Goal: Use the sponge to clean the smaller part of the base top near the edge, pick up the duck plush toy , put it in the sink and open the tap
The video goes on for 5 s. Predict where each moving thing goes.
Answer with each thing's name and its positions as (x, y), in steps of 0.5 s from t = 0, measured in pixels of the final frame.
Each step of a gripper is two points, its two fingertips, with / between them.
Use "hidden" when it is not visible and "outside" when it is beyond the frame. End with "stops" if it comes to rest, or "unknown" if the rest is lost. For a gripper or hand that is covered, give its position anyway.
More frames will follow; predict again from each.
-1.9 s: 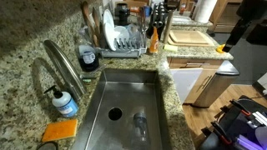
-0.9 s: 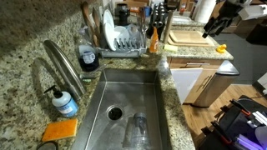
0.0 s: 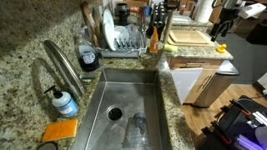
gripper: (222, 36)/(213, 41) (220, 35)/(211, 41) (213, 37)/(208, 45) (209, 27)/(206, 36) (206, 27)/(204, 36) (188, 38)/(189, 46) (186, 42)/(186, 49) (183, 43)/(182, 50) (183, 45)/(182, 51) (179, 44)/(178, 51) (179, 46)/(177, 52)

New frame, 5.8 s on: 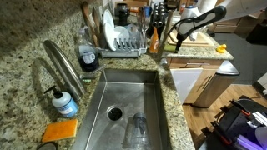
yellow-green sponge: (171, 48) (170, 48) (170, 49) (170, 49) (177, 47) (187, 46) (207, 46) (197, 52) (188, 52) (173, 51) (187, 48)
gripper: (178, 47)/(176, 53) (176, 46)/(174, 52) (177, 47)/(175, 52) (177, 48)/(175, 52) (178, 49)/(177, 51) (194, 46)/(194, 47) (217, 44)/(217, 45) (207, 51)/(207, 52) (196, 54)/(196, 55) (179, 51)/(180, 52) (189, 44)/(190, 46)

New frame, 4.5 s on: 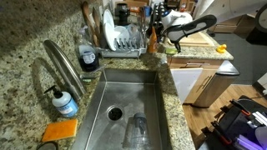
yellow-green sponge: (172, 51) (188, 48) (202, 45) (201, 49) (199, 52) (186, 51) (178, 49) stops
gripper: (179, 51)/(179, 52) (191, 44)/(191, 45) (216, 44)/(216, 45) (220, 49)/(220, 50) (208, 54)/(209, 55) (195, 52)/(196, 53) (182, 50)/(182, 51) (183, 47)/(184, 50) (183, 45)/(185, 50) (197, 37)/(198, 45) (203, 32)/(203, 40)

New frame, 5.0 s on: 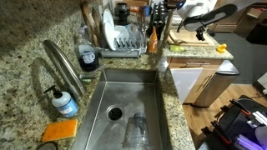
yellow toy duck: (221, 49) (221, 49) (221, 49) (221, 49) (221, 49) (223, 49) (223, 49) (223, 49) (221, 47) (213, 41) (204, 35)
gripper: (203, 32)/(203, 40) (225, 29)/(220, 37) (227, 31)/(221, 38) (236, 38)/(226, 44) (233, 39)/(223, 45) (233, 42)/(223, 46) (233, 44)/(222, 48) (231, 46)/(223, 48) (227, 47)/(224, 48) (221, 40)/(218, 41) (206, 31)/(205, 33)

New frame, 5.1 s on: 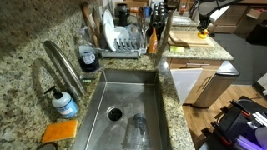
yellow toy duck: (203, 34) (203, 41) (204, 48) (191, 66) (177, 81) (169, 75) (156, 83) (144, 93) (132, 103) (124, 111) (123, 113)
gripper: (205, 31)/(203, 33) (200, 41)/(199, 43) (203, 45)/(203, 47) (186, 64)/(187, 66) (168, 82)/(170, 85) (160, 75)/(162, 78) (149, 83)/(152, 86) (131, 92)/(134, 95) (122, 93)/(126, 96) (121, 92)/(126, 95) (112, 80)/(120, 89)

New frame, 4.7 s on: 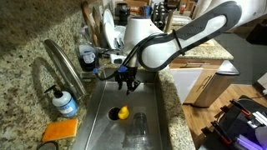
gripper: (120, 89)/(127, 94) (110, 78)/(118, 89) (105, 75)/(112, 88) (96, 67)/(101, 81) (97, 67)/(100, 80) (97, 69)/(98, 82) (93, 74)/(95, 87) (93, 72)/(93, 85) (94, 75)/(94, 82) (95, 76)/(95, 77) (100, 78)/(100, 78)

